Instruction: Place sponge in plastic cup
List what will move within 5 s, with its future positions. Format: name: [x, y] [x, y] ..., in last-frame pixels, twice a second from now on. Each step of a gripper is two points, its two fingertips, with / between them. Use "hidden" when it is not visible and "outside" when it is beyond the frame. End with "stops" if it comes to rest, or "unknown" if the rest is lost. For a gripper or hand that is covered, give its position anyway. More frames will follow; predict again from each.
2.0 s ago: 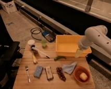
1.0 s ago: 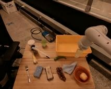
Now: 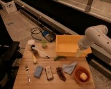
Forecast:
robot's right gripper: [76, 57]/[76, 44] [72, 54]/[67, 41] [64, 55]/[55, 44] [65, 54]/[56, 43] [59, 56]/[49, 47] [51, 61]/[40, 54] [47, 63]/[36, 58] [46, 64]/[34, 59] [41, 68]/[29, 64] [39, 71]/[27, 67] [39, 73]/[27, 69]

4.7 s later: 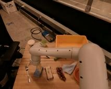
blue sponge: [38, 72] [38, 72] [38, 72] [36, 72] [37, 69] [39, 62] [41, 51] [42, 47] [41, 46] [41, 42] [40, 37]
robot's right gripper: [39, 72]/[27, 68] [39, 74]/[27, 69] [41, 75]/[29, 70] [39, 74]/[32, 72] [36, 71]/[36, 71] [39, 63]/[38, 63] [42, 52]/[41, 51] [42, 48]/[42, 47] [42, 48]/[42, 47] [41, 42]/[41, 42] [41, 37]/[40, 37]

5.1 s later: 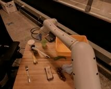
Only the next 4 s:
blue sponge: [40, 36] [38, 37] [39, 38] [40, 39] [40, 40] [41, 40] stops
robot's right gripper: [40, 37]/[40, 36] [39, 37]/[39, 37] [39, 38]/[39, 37] [40, 40]/[40, 39] [42, 40]/[41, 39] [42, 42]/[41, 39] [44, 44]/[40, 37] [44, 45]/[40, 37] [44, 44]/[41, 36]

